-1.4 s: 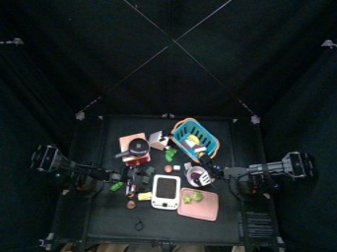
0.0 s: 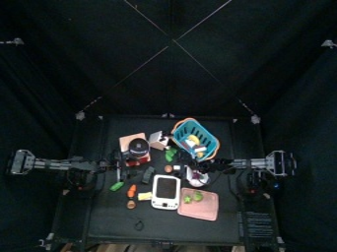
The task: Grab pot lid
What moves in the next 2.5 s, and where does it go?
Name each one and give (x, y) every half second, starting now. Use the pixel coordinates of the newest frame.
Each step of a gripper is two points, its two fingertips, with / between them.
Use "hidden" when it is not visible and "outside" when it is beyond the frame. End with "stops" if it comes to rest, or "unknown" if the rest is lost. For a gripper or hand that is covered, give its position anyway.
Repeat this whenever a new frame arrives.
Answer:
robot's left gripper: (140, 158)/(141, 170) (137, 144)/(140, 156) (137, 139)/(141, 151) stops

